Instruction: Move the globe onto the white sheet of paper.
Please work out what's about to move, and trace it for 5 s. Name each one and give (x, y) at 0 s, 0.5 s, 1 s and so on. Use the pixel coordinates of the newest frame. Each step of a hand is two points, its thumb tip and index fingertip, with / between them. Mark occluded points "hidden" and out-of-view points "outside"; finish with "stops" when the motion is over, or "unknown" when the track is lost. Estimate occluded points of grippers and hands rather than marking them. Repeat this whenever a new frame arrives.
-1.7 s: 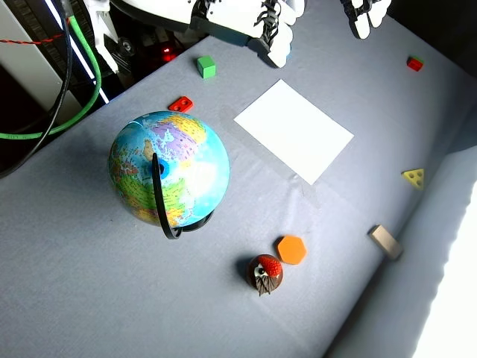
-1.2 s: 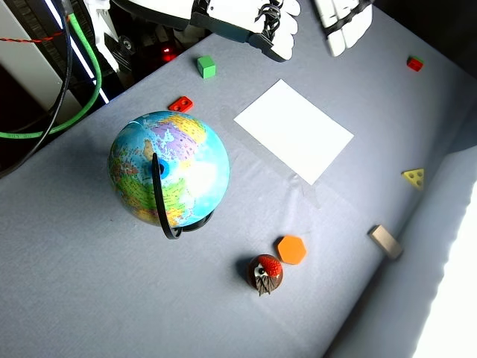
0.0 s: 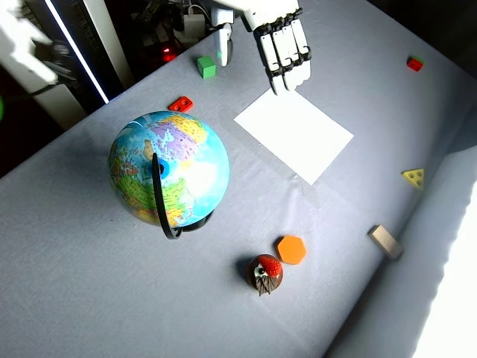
left white robot hand: outside (139, 32)/(227, 88) (136, 36)/(220, 93) (117, 80)/(191, 143) (96, 133)/(158, 203) (74, 186)/(124, 264) (78, 192)/(127, 254) (64, 137)/(123, 189) (66, 163)/(135, 195) (77, 174)/(143, 201) (89, 184)/(152, 208)
right white robot hand: (224, 66)/(279, 95) (215, 70)/(268, 98) (221, 76)/(271, 101) (226, 78)/(275, 103) (230, 79)/(278, 103) (234, 80)/(281, 104) (237, 81)/(284, 104) (241, 81)/(288, 105) (238, 79)/(286, 102) (236, 79)/(283, 104) (233, 79)/(280, 105)

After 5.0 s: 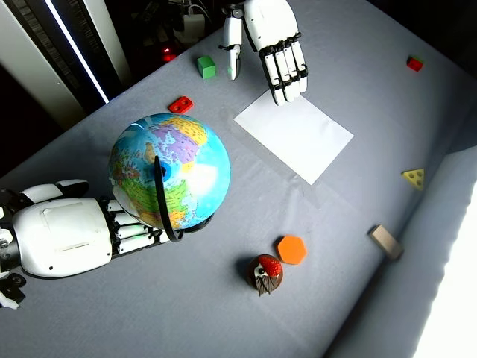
globe on black stand: (170, 175) (174, 173) (192, 163) (222, 146) (255, 128) (285, 110) (303, 95) (314, 90) stops
left white robot hand: (89, 184)/(152, 208) (104, 185)/(165, 208) (122, 178)/(181, 198) (148, 166)/(205, 182) (178, 151)/(235, 164) (209, 136)/(262, 146) (232, 122)/(278, 130) (243, 115)/(286, 124) (220, 113)/(268, 127) (188, 99)/(241, 134) (189, 103)/(235, 163)
right white robot hand: (233, 79)/(280, 105) (235, 78)/(283, 104) (238, 78)/(285, 102) (238, 77)/(285, 102) (238, 77)/(285, 102) (236, 76)/(284, 101) (239, 76)/(287, 101) (242, 74)/(290, 99) (235, 72)/(283, 98) (222, 64)/(271, 90) (196, 60)/(246, 88)

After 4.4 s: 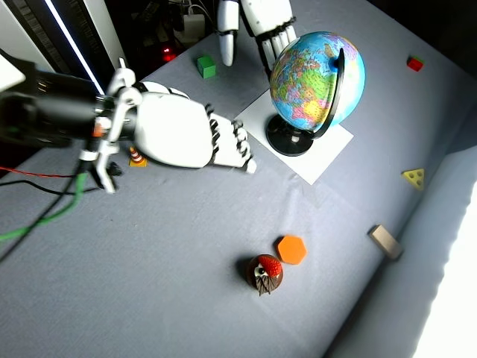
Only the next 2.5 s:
left white robot hand: (188, 98)/(241, 125) (190, 107)/(238, 166) (184, 90)/(219, 148) (177, 74)/(199, 129) (179, 91)/(179, 122) (181, 110)/(162, 119)
right white robot hand: (227, 65)/(276, 91) (198, 60)/(250, 88) (186, 59)/(234, 86) (174, 57)/(218, 83) (179, 51)/(212, 68) (186, 46)/(209, 54)

